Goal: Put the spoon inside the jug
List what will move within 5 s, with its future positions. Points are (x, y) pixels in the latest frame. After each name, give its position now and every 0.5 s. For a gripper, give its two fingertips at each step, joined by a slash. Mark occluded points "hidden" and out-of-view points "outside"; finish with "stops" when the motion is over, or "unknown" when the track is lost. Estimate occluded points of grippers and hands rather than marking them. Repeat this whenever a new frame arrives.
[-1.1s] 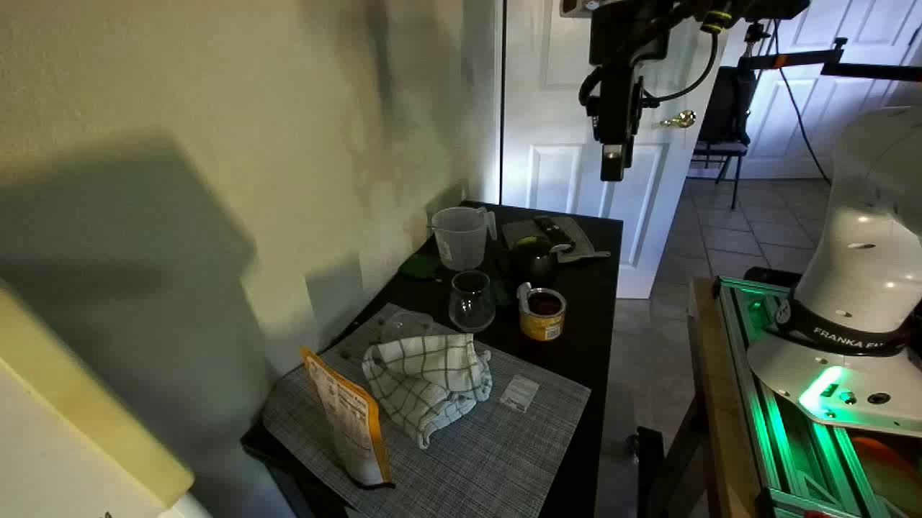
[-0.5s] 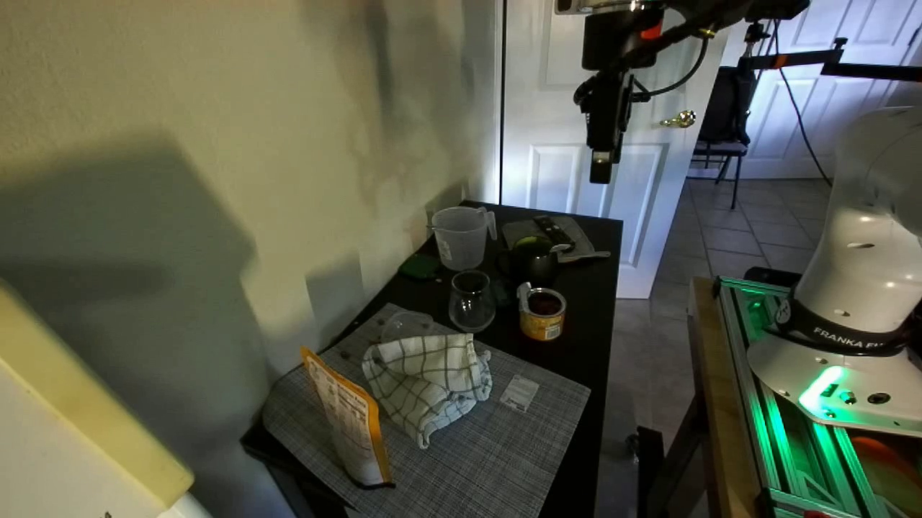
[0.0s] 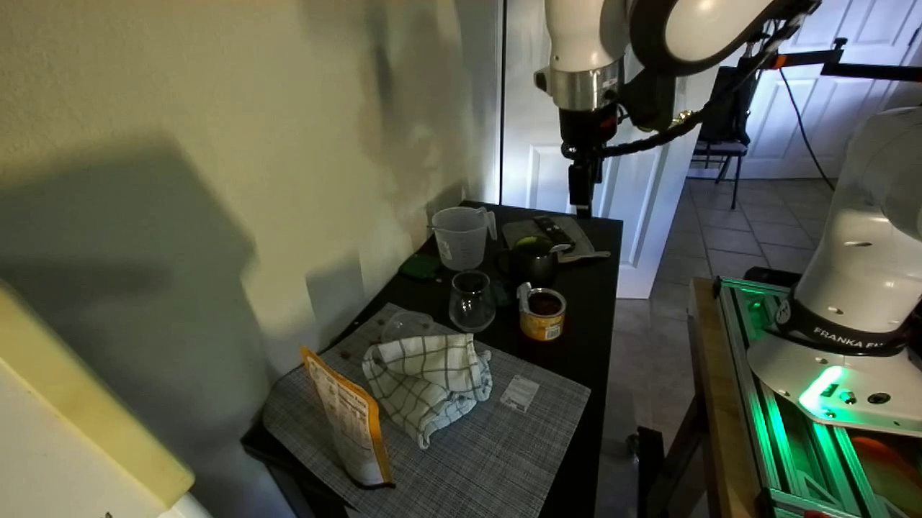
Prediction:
metal spoon: (546, 258) (546, 258) (546, 258) (546, 258) hidden hidden hidden (546, 249) (549, 233) (555, 221) (561, 208)
gripper: (594, 182)/(584, 215) (601, 187)/(589, 223) (592, 196)/(585, 237) (576, 218)/(576, 259) (565, 226)/(570, 267) (558, 222)/(563, 262) (560, 225)/(563, 248) (556, 228)/(557, 229) (554, 214)/(554, 216) (566, 206)/(566, 208) (582, 181)/(582, 182)

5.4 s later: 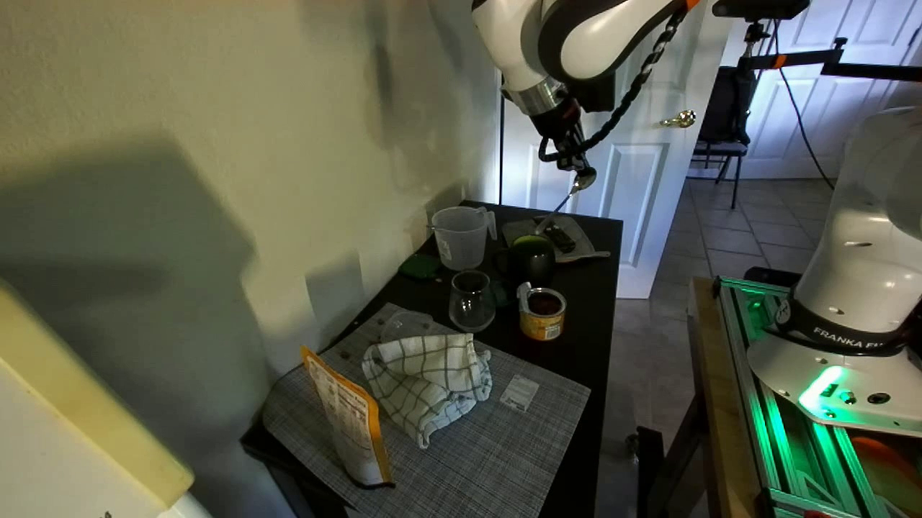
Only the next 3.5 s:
metal spoon: (566, 199) (547, 182) (527, 165) (509, 160) (493, 178) (477, 196) (465, 209) (455, 220)
gripper: (585, 171)/(585, 172) (575, 122)/(575, 123) (534, 117)/(534, 118) (524, 120)/(524, 121) (493, 134)/(493, 136) (479, 167)/(480, 167) (469, 183)/(474, 187) (459, 161)/(483, 175)

